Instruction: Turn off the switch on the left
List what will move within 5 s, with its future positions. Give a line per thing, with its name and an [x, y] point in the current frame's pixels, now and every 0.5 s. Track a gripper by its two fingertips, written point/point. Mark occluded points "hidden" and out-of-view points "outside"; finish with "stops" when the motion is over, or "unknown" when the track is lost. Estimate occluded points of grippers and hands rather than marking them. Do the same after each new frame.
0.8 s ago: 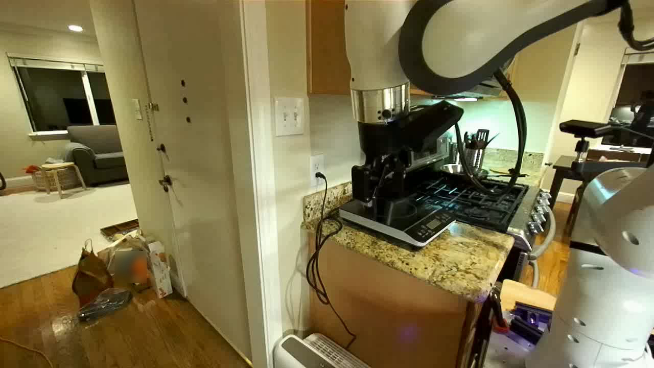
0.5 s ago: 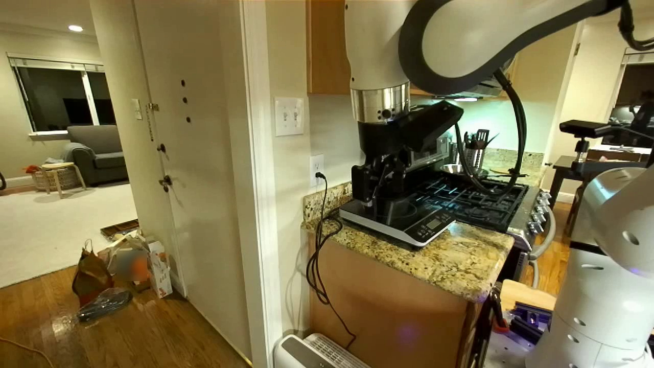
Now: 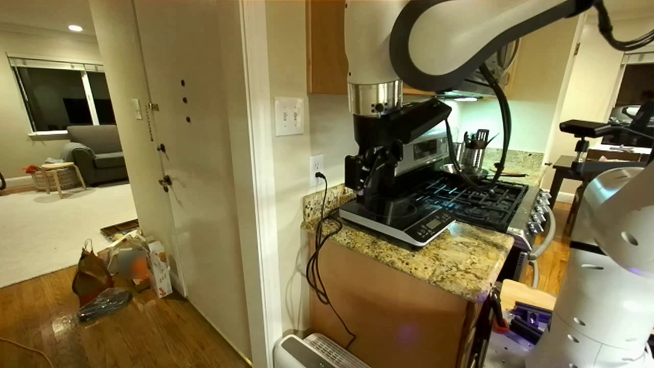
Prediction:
black robot gripper: [365, 206]/[388, 186] [329, 185]/[354, 169] [321, 183]/[345, 168] [316, 177]/[341, 164] [312, 162]/[342, 154] [307, 151]/[339, 150] [303, 140]/[337, 146] [302, 132]/[333, 143] [302, 124]/[328, 140] [298, 118]/[322, 137] [291, 115]/[313, 134]

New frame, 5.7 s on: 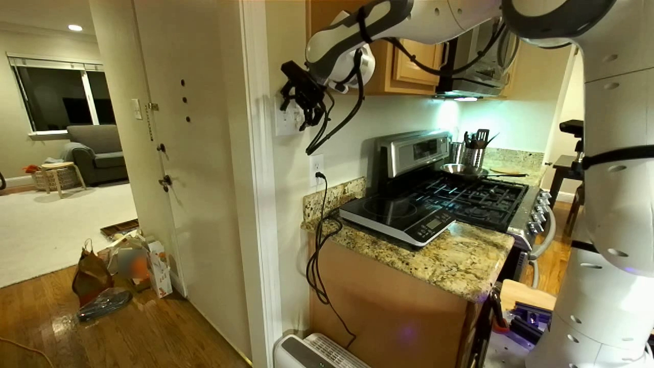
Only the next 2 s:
black robot gripper: [282, 110]/[300, 130] [285, 115]/[303, 135] [289, 120]/[307, 139] [292, 127]/[316, 141] [296, 134]/[326, 143]

